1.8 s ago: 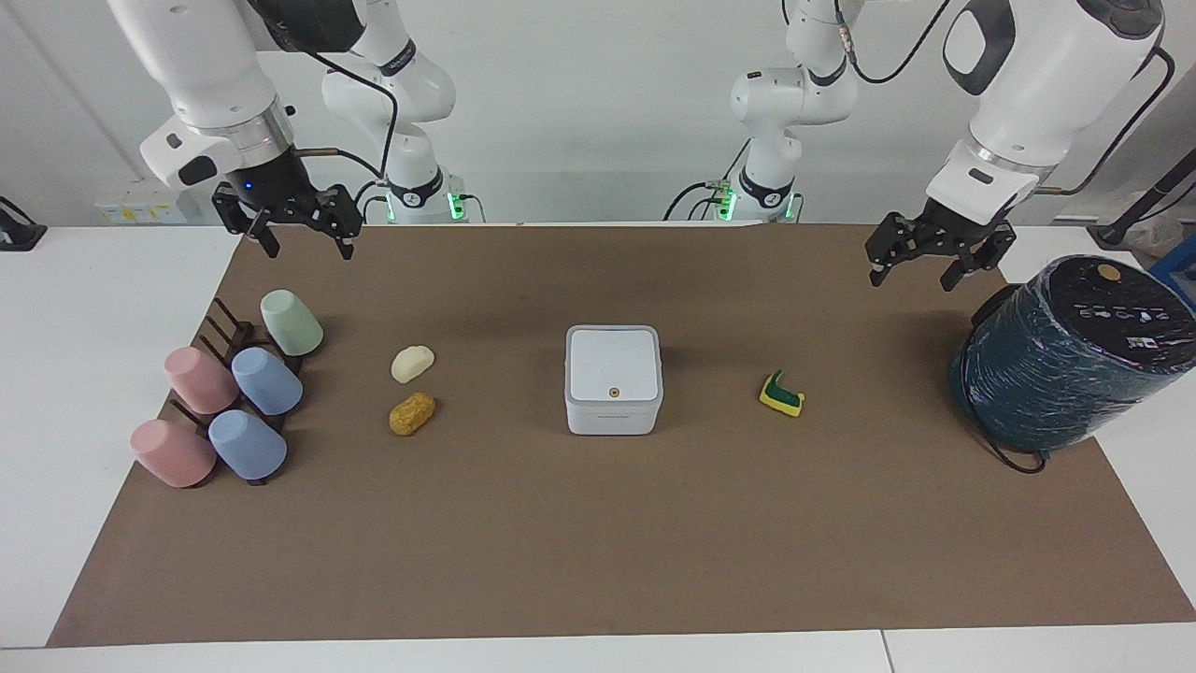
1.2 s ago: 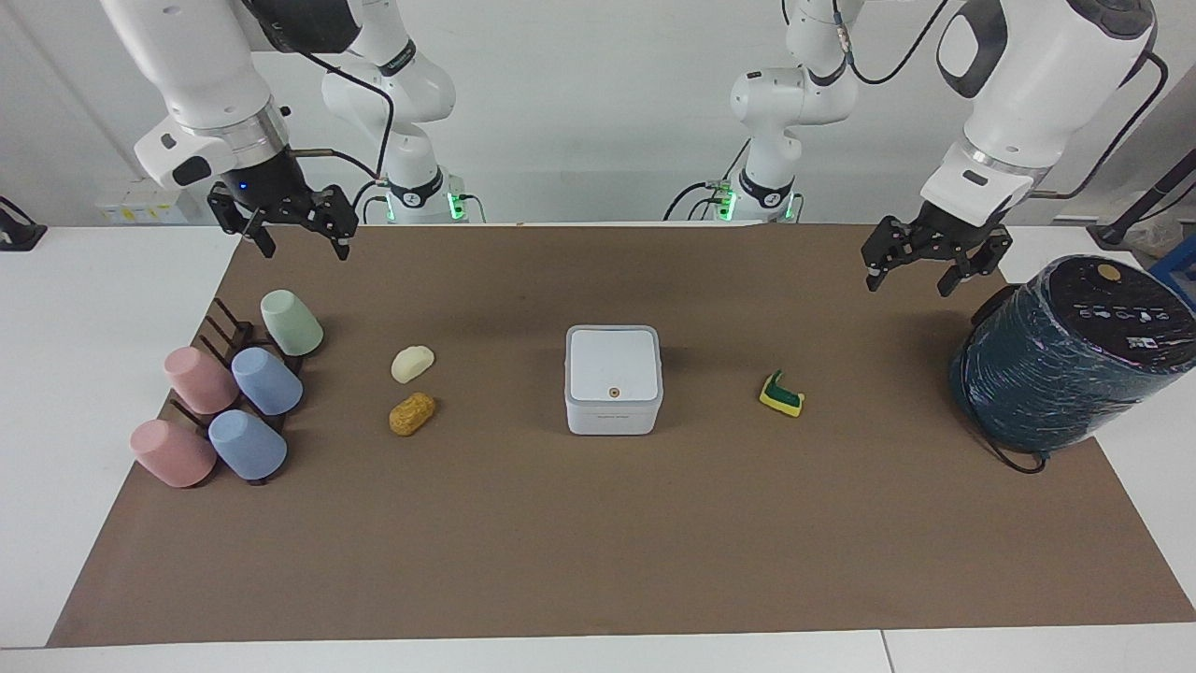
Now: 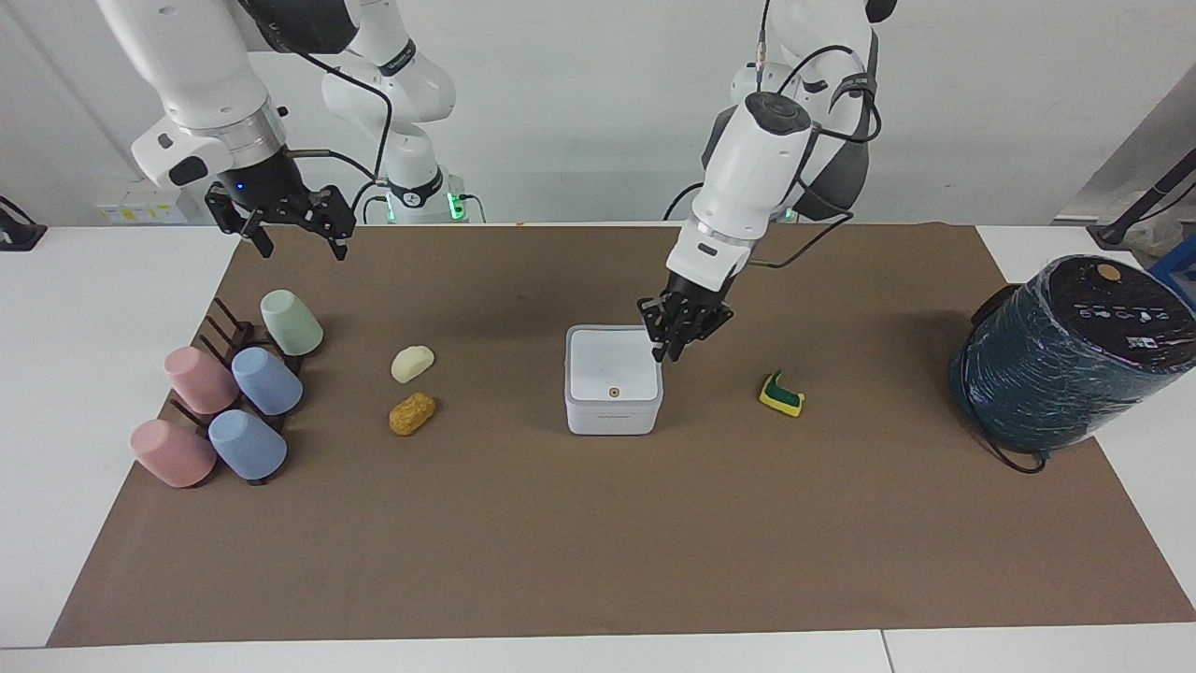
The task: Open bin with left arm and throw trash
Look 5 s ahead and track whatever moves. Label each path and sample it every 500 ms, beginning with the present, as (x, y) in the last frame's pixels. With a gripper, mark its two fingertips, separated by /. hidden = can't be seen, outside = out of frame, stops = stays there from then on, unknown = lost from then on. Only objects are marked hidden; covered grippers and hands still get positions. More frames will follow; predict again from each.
robot's left gripper: (654, 361)/(669, 361) (617, 379)/(627, 379) (602, 387)/(611, 387) (605, 380)/(617, 379) (710, 355)/(728, 351) (790, 361)/(819, 356) (793, 384)/(846, 379) (776, 380)/(821, 376) (764, 410)/(803, 407) (759, 410)/(784, 408) (774, 402)/(781, 401)
robot's right gripper: (271, 252)/(339, 255) (270, 252)/(338, 255) (270, 252)/(338, 255) (270, 253)/(338, 256) (277, 288)/(344, 291) (303, 327)/(363, 332) (333, 392)/(387, 396) (363, 411)/(416, 413) (378, 412)/(429, 412) (381, 429)/(430, 428) (397, 426)/(418, 426)

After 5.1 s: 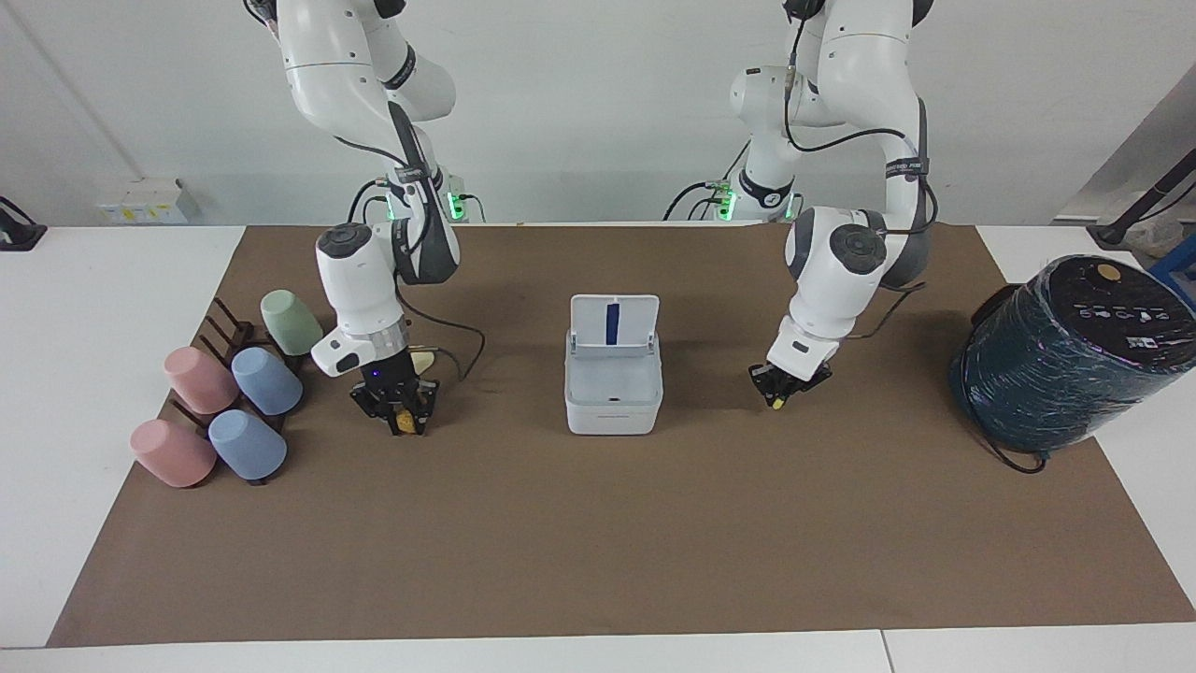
yellow and green sponge: (777, 394) (785, 389) (703, 362) (643, 366) (601, 380) (581, 385) stops
golden brown nugget: (409, 415) (406, 404) (393, 395) (392, 392) (394, 389) (423, 377) (492, 370) (544, 375) (597, 373) (617, 378) (617, 378)
robot's left gripper: (779, 400)/(782, 399) (732, 377)/(735, 377) (651, 372)/(654, 372) (606, 379)/(611, 379) (590, 378)/(628, 377) (673, 351)/(724, 342) (810, 314)/(870, 310) (872, 280)/(936, 277) (866, 278)/(930, 276) (867, 279)/(931, 276) (858, 286)/(921, 284)
robot's right gripper: (396, 420)/(417, 420) (385, 408)/(406, 409) (382, 405)/(404, 406) (383, 405)/(404, 405) (385, 402)/(407, 403) (411, 379)/(434, 380) (497, 373)/(519, 376) (561, 392)/(582, 395) (598, 376)/(623, 378) (575, 376)/(624, 382) (504, 362)/(559, 372)

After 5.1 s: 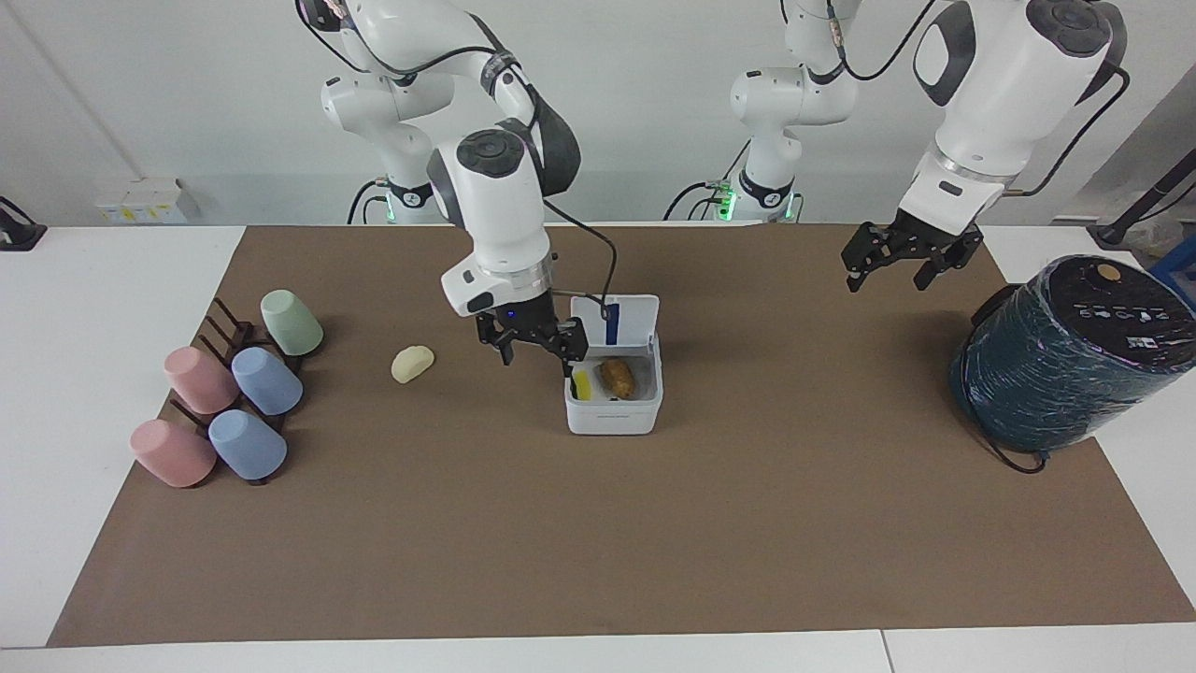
cream oval piece: (411, 363) (411, 363) (411, 363) (411, 363) (414, 370) (439, 387) (502, 387) (584, 376) (610, 369) (620, 390) (617, 396)
robot's right gripper: (486, 359)/(541, 369) (424, 346)/(473, 359) (397, 356)/(443, 365) (397, 370)/(417, 373) (407, 373)/(413, 374) (404, 398)/(408, 399) (486, 393)/(491, 394) (573, 383)/(577, 383) (602, 371)/(610, 372) (572, 368)/(622, 374) (495, 346)/(551, 356)

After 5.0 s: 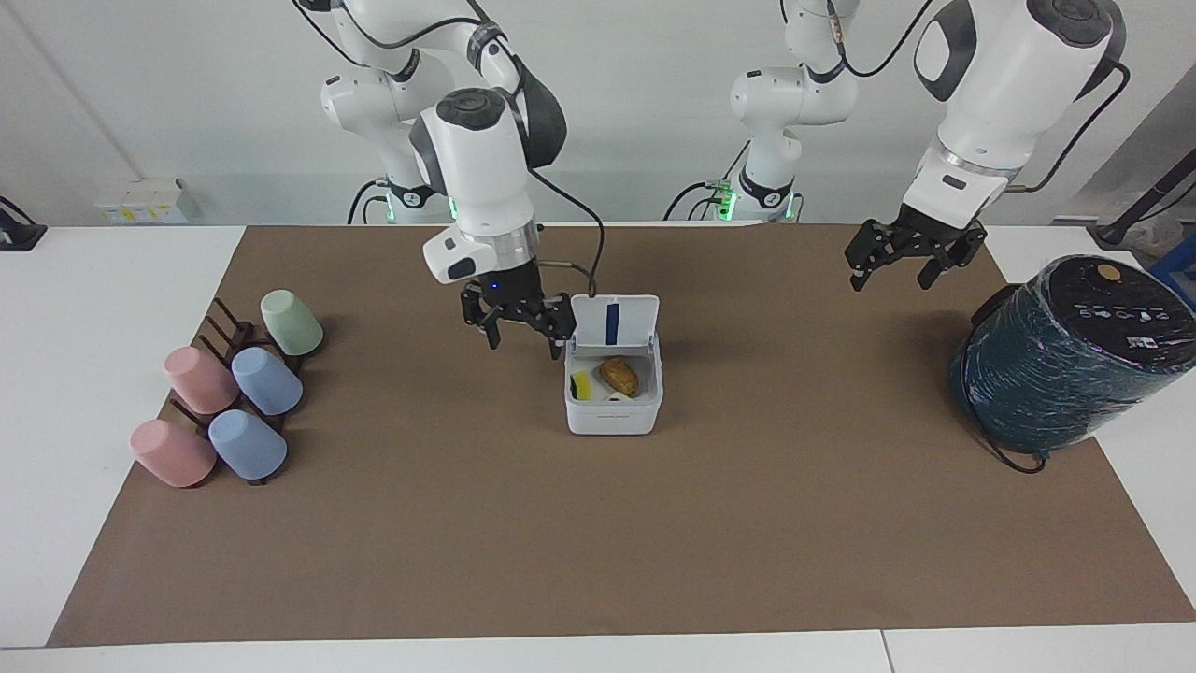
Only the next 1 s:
robot's right gripper: (503, 350)/(559, 360) (380, 297)/(439, 307) (294, 274)/(359, 282)

